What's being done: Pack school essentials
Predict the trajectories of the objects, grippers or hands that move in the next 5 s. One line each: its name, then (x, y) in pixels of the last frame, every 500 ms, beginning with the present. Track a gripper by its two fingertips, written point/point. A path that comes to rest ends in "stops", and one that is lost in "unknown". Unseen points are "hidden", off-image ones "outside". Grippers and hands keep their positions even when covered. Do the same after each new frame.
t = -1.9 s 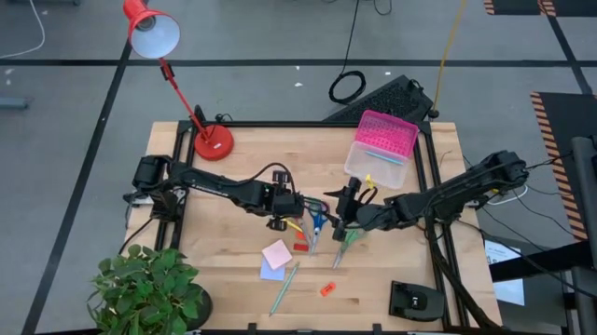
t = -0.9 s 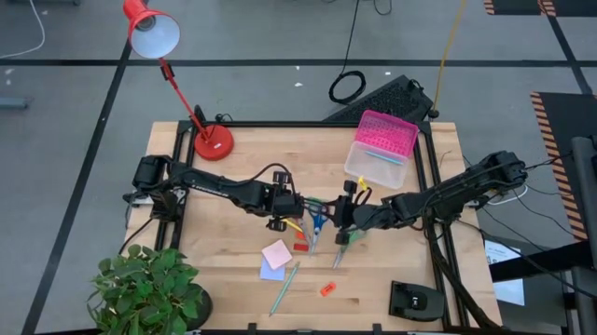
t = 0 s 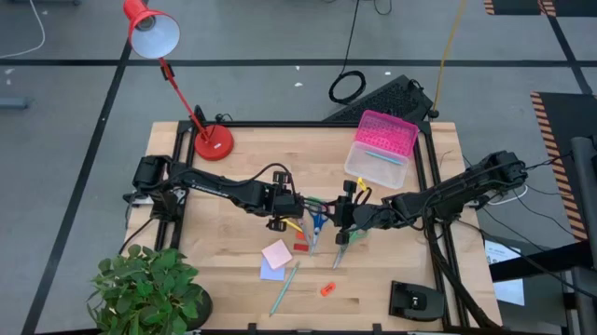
dark pencil with pink end: (317, 211) (317, 211) (318, 209) (336, 194) (361, 175) (371, 167) (382, 158) (384, 155) (370, 167) stops
robot's left gripper: (290, 197)/(290, 198) (290, 197)/(290, 198) (290, 191)/(290, 200) (289, 192)/(290, 207) (291, 190)/(293, 206) (294, 198)/(297, 214) (294, 205)/(296, 221) (293, 211)/(296, 227) (293, 211)/(296, 228) (299, 212)/(301, 229) (300, 211)/(302, 228)
robot's right gripper: (320, 211)/(321, 205) (320, 208)/(321, 205) (321, 207)/(322, 205) (342, 198)/(343, 195) (376, 178)/(377, 176) (387, 165)/(388, 164) (385, 161)/(386, 159) (387, 156)/(389, 154) (388, 156)/(393, 151) (371, 164)/(376, 160) (365, 168)/(366, 168)

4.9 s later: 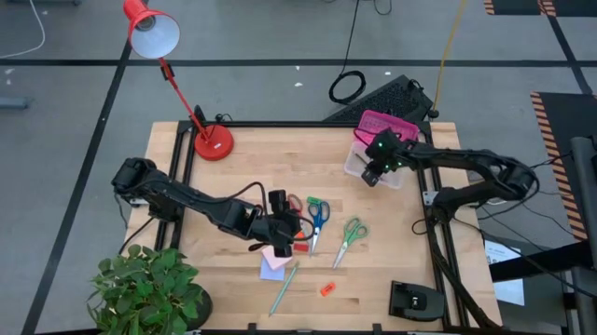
dark pencil with pink end: (370, 167) (372, 167) (376, 164) (379, 161) stops
robot's left gripper: (300, 211)/(301, 228) (300, 212)/(302, 228) (300, 212)/(302, 228) (300, 212)/(302, 228) (297, 219)/(300, 235) (286, 271)/(287, 288) (281, 287)/(282, 296) (276, 286)/(279, 303) (276, 287)/(278, 296) (273, 287)/(273, 289) (274, 284)/(275, 291)
robot's right gripper: (365, 168)/(366, 166) (369, 169)/(369, 169) (372, 166)/(372, 166) (372, 161)/(372, 161) (363, 167)/(363, 167) (356, 193)/(356, 193) stops

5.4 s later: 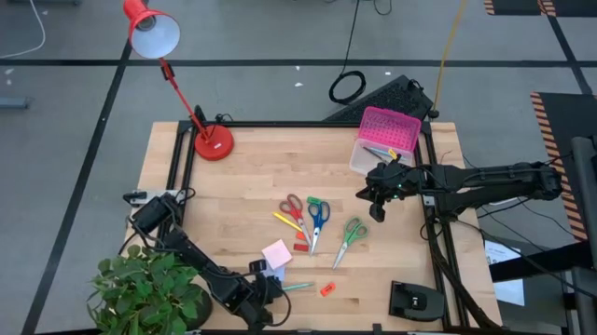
teal pencil: (287, 288) (287, 288) (287, 290) (287, 290) (287, 290) (287, 290) (286, 290) (286, 290) (286, 290) (290, 282) (301, 262)
robot's left gripper: (274, 289)/(274, 290) (276, 290)/(276, 290) (277, 289)/(278, 297) (278, 289)/(280, 298) (278, 289)/(279, 293) (278, 289)/(279, 293) (278, 290)/(279, 291) (279, 290)/(279, 291) (280, 288)/(280, 290) (285, 280)/(286, 282) (295, 263)/(295, 264)

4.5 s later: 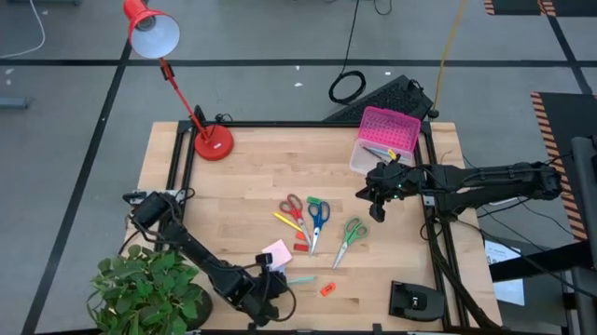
teal pencil: (290, 282) (301, 262) (307, 238) (311, 220) (312, 213) (312, 213) (312, 213) (312, 213) (318, 206) (343, 181) (367, 168)
robot's left gripper: (285, 280)/(286, 282) (295, 263)/(295, 264) (301, 237)/(301, 239) (303, 213)/(303, 215) (303, 212)/(304, 214) (303, 212)/(303, 214) (303, 212)/(303, 214) (303, 212)/(303, 214) (302, 204)/(305, 218) (292, 199)/(295, 214) (293, 199)/(296, 213)
robot's right gripper: (356, 195)/(356, 195) (353, 193)/(353, 193) (353, 195)/(353, 188) (351, 206)/(350, 194) (341, 211)/(341, 199) (335, 213)/(335, 201) (334, 215)/(333, 207) (333, 211)/(333, 210) (335, 208)/(335, 206) (364, 178)/(365, 177) (391, 164)/(392, 163)

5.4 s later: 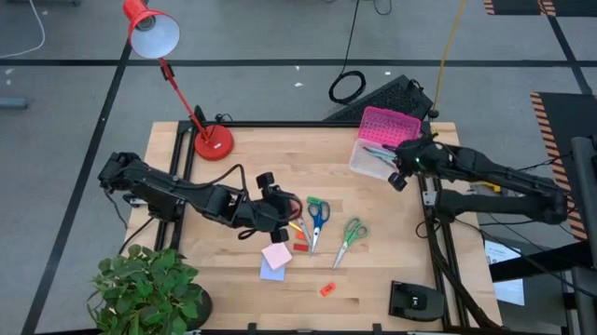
robot's left gripper: (295, 194)/(298, 208) (298, 194)/(301, 208) (299, 189)/(302, 203) (299, 191)/(302, 205) (299, 198)/(302, 212) (291, 222)/(291, 235) (286, 217)/(285, 227) (288, 220)/(287, 226) (287, 220)/(286, 227) (284, 224)/(284, 225) (273, 222)/(273, 224)
robot's right gripper: (394, 160)/(395, 159) (388, 154)/(389, 153) (389, 155)/(391, 153) (383, 162)/(386, 158) (365, 190)/(366, 185) (360, 208)/(360, 202) stops

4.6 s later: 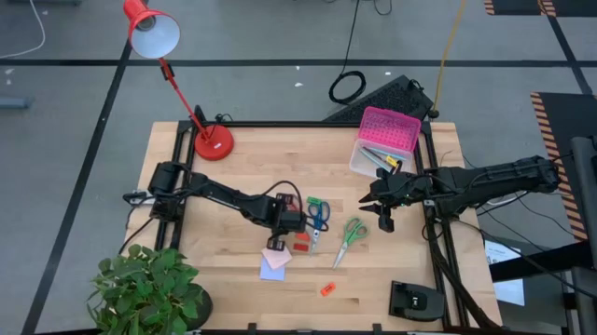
yellow pen: hidden hidden hidden (301, 204) (305, 203) (308, 205) (310, 207) (312, 204) (325, 193) (350, 172) (369, 157)
robot's left gripper: (283, 223)/(283, 225) (273, 222)/(272, 224) (284, 214)/(284, 217) (299, 201)/(299, 203) (301, 206)/(301, 208) (305, 207)/(305, 209) (306, 206)/(307, 209) (307, 206)/(307, 209) (305, 195)/(307, 209) (305, 196)/(308, 211) (305, 204)/(308, 219)
robot's right gripper: (360, 208)/(360, 202) (360, 208)/(359, 202) (347, 203)/(347, 196) (325, 204)/(326, 194) (321, 208)/(322, 198) (321, 209)/(322, 199) (322, 208)/(322, 203) (322, 207)/(322, 205) (331, 197)/(331, 196) (365, 174)/(366, 173) (382, 159)/(383, 157)

